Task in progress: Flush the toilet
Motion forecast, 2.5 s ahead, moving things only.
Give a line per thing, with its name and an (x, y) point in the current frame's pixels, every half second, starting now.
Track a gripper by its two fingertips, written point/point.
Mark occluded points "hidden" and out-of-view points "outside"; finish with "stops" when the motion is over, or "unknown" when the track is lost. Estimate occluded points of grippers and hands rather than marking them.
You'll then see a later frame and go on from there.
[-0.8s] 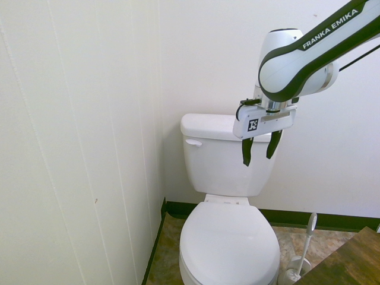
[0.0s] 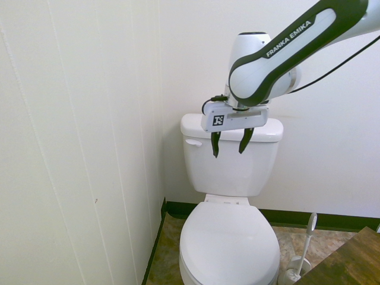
black two-finger robot gripper: (216, 157)/(240, 153) (196, 146)/(219, 145) (188, 141)/(207, 142) (190, 140)/(200, 141) (191, 141)/(194, 141) (191, 140)/(192, 140)

